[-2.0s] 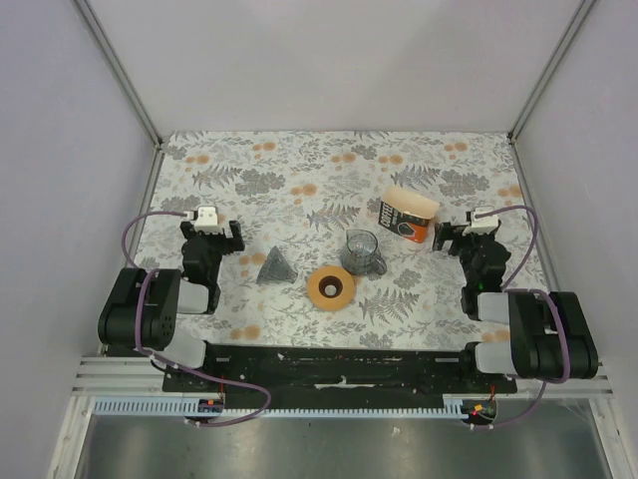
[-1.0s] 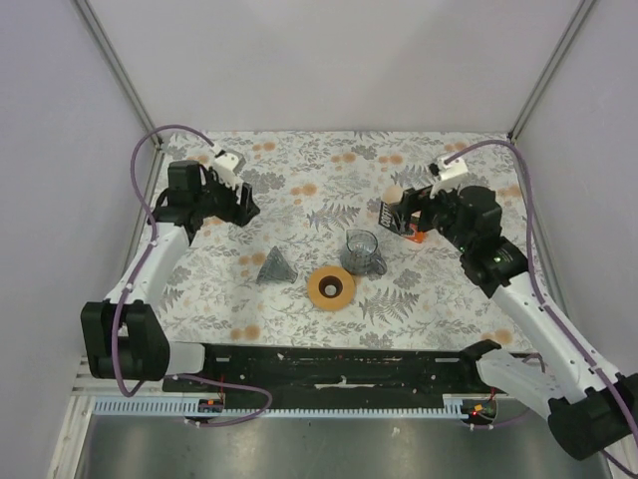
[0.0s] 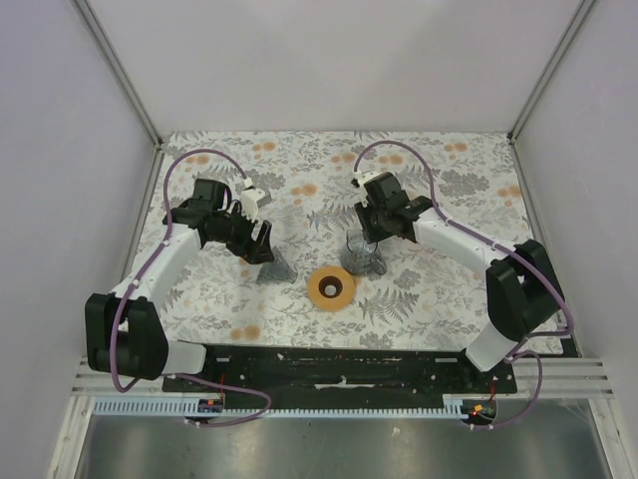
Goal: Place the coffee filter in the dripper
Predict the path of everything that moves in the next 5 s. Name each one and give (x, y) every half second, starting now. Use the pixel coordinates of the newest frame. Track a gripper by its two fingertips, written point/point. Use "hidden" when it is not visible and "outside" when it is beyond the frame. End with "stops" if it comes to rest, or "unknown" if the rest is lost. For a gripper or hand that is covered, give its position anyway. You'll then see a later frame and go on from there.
glass carafe: (362, 253) (344, 237) (319, 232) (312, 241) stops
wooden ring holder: (330, 287) (330, 287) (330, 287) (330, 287) (330, 287) (330, 287) (329, 283) (327, 274) (315, 243) (305, 222) (307, 227)
robot's left gripper: (255, 246)/(273, 258) (254, 244)/(271, 257) (251, 245)/(270, 257) (252, 243)/(270, 255) (252, 238)/(270, 250) (251, 236)/(270, 249) (251, 236)/(269, 249) (250, 236)/(269, 249) (244, 235)/(264, 247) stops
robot's right gripper: (366, 237)/(372, 234) (350, 221)/(350, 221) (318, 216)/(318, 216) (306, 221)/(309, 199) (327, 231)/(345, 202) (329, 284)/(349, 264) (338, 283)/(348, 274) (342, 288)/(349, 277) (309, 214)/(316, 200) (313, 211)/(319, 199) (311, 219)/(316, 207)

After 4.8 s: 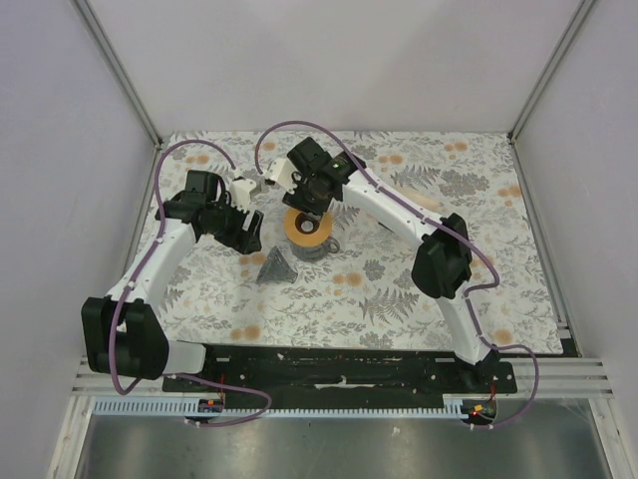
ribbed glass dripper cone: (276, 267) (276, 267) (276, 267) (284, 267) (251, 235) (231, 219) (239, 226) (253, 222) (300, 199) (311, 199) (308, 208)
robot's left gripper: (239, 236)/(260, 247) (240, 236)/(261, 248) (256, 247)/(273, 259) (280, 276)/(280, 276) (254, 257)/(254, 257) (218, 228)/(218, 228) (228, 238)/(228, 238) (241, 224)/(234, 239) (215, 155)/(232, 190) (264, 191)/(285, 205) (283, 201)/(300, 204)
robot's right gripper: (311, 216)/(317, 204) (310, 220)/(316, 204) (311, 217)/(322, 195) (339, 213)/(358, 191) (315, 204)/(334, 182) (275, 212)/(296, 182) (249, 224)/(269, 193) (262, 204)/(262, 204) (324, 179)/(324, 179) (318, 189)/(318, 189) (317, 197)/(317, 197)

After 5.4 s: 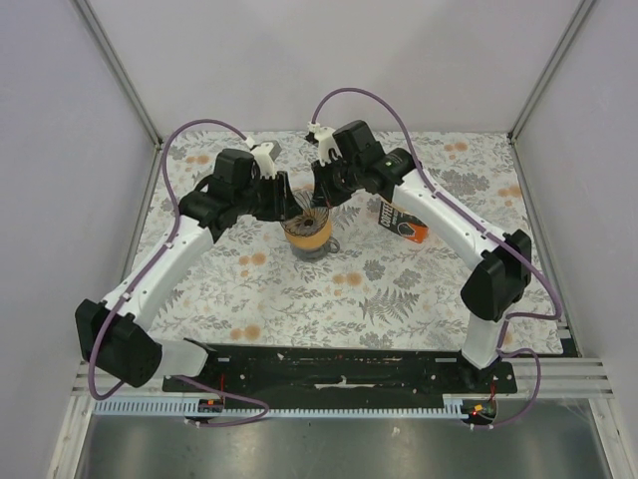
robot's right gripper: (314, 204)/(314, 204) (314, 206)/(314, 206) (314, 206)/(314, 206) (314, 210)/(314, 210) (315, 210)/(315, 210) (317, 211)/(317, 211) (317, 211)/(317, 211) (317, 212)/(317, 212) (313, 223)/(321, 220) (311, 222)/(321, 217) (311, 222)/(324, 215)

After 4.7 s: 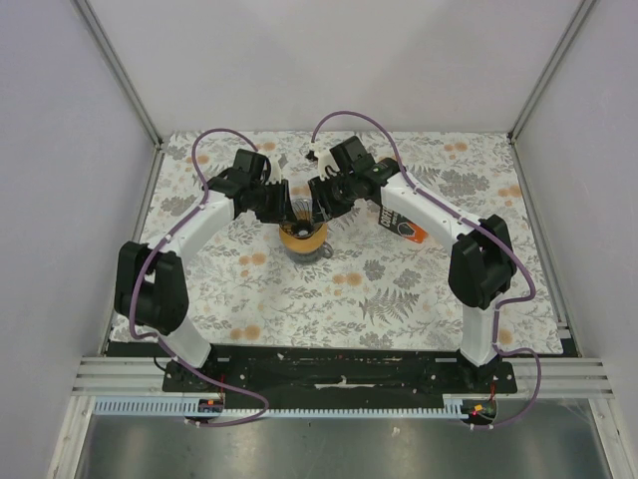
orange and black coffee filter box: (407, 216) (407, 216) (407, 216) (407, 216) (404, 210) (386, 183) (344, 181) (327, 172) (318, 176) stops
paper coffee filter: hidden (410, 206) (410, 206) (410, 206) (406, 200) (384, 181) (342, 182) (324, 177) (313, 185) hidden (310, 190)
robot's left gripper: (290, 222)/(296, 222) (284, 211)/(299, 211) (273, 195)/(289, 197) (273, 199)/(288, 201) (271, 198)/(285, 200) (278, 178)/(298, 184) (314, 175)/(337, 187) (313, 172)/(314, 173) (307, 169)/(307, 169) stops
robot's right gripper: (312, 223)/(321, 218) (313, 217)/(330, 205) (385, 176)/(411, 161) (410, 199)/(428, 191) (414, 202)/(414, 202) (398, 176)/(398, 176) (352, 176)/(352, 176) (335, 171)/(335, 171) (314, 180)/(322, 173) (292, 198)/(296, 191) (303, 189)/(306, 186)

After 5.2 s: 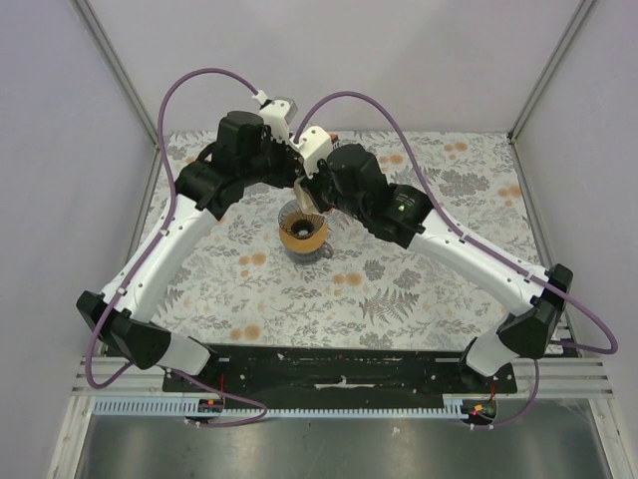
robot's left gripper: (304, 170)/(304, 170) (304, 170)/(304, 170) (304, 171)/(304, 171) (303, 171)/(303, 171) (303, 172)/(303, 172) (303, 174)/(303, 174) (307, 178)/(307, 178) (310, 179)/(310, 179) stops
robot's right gripper: (304, 183)/(307, 181) (298, 190)/(302, 186) (307, 182)/(308, 181) (303, 187)/(304, 186) (311, 185)/(311, 185) (318, 184)/(318, 184) (311, 196)/(313, 194) (312, 195)/(312, 195) (320, 189)/(320, 189) (315, 205)/(322, 196) (315, 200)/(325, 190)

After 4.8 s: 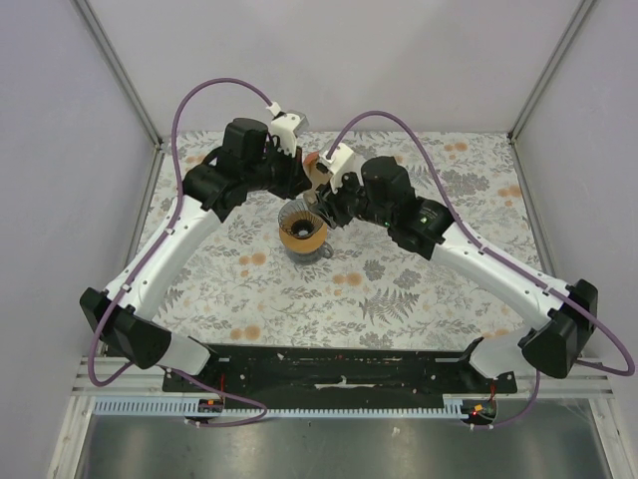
orange and black coffee filter box: (324, 181) (322, 178) (324, 178) (326, 176) (328, 176) (319, 168) (282, 162) (234, 210) (227, 243) (230, 250) (230, 250)
paper coffee filter: (319, 186) (318, 184) (320, 183) (324, 181) (326, 183) (325, 180) (322, 176) (318, 181) (313, 187) (310, 191) (309, 193)
robot's left gripper: (312, 185)/(312, 185) (310, 184)/(310, 184) (312, 184)/(312, 184) (313, 180)/(313, 180) (313, 177)/(313, 177) (307, 165)/(307, 165) (255, 145)/(255, 145) (216, 200)/(216, 200) (213, 239)/(213, 239) (207, 236)/(224, 240) (205, 214)/(225, 221)
robot's right gripper: (312, 206)/(321, 195) (313, 199)/(326, 188) (322, 194)/(322, 194) (334, 180)/(334, 180) (332, 185)/(332, 185) (335, 189)/(335, 189) (344, 188)/(344, 188) (339, 193)/(339, 193) (333, 198)/(333, 198) (328, 201)/(328, 201) (327, 203)/(327, 203)

